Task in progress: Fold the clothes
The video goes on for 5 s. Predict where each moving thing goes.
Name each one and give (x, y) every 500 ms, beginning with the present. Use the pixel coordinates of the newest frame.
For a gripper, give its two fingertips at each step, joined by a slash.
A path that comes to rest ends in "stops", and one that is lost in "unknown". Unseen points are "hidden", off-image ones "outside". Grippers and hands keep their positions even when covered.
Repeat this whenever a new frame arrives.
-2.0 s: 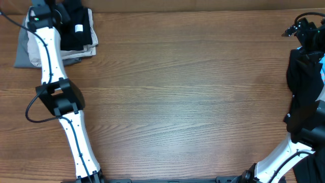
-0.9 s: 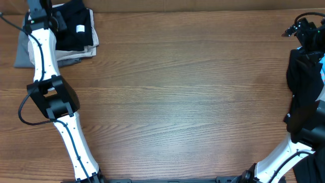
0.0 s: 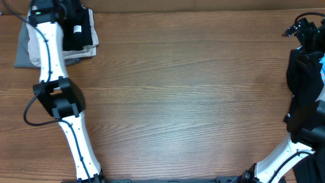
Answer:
robot's left gripper: (65, 7)/(71, 6) (82, 19)/(89, 18) outside outside (51, 9)/(83, 3) stops
robot's right gripper: (283, 36)/(298, 57) (283, 36)/(298, 57) (283, 36)/(298, 57) (279, 37)/(293, 59) (272, 31)/(289, 53) (253, 47)/(277, 63) (259, 54)/(286, 67) (257, 87)/(284, 89) (239, 98)/(263, 97) (242, 99)/(266, 99) (236, 102)/(259, 103)

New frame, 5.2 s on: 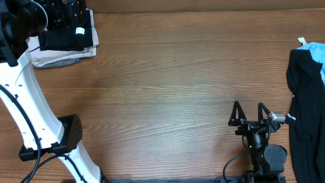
robot's left gripper: (51, 9)/(83, 3) (51, 9)/(83, 4) (51, 9)/(83, 4) (54, 15)/(85, 9) (73, 82)/(100, 75) (76, 95)/(104, 91) (83, 106)/(109, 105) (82, 108)/(110, 108) stops

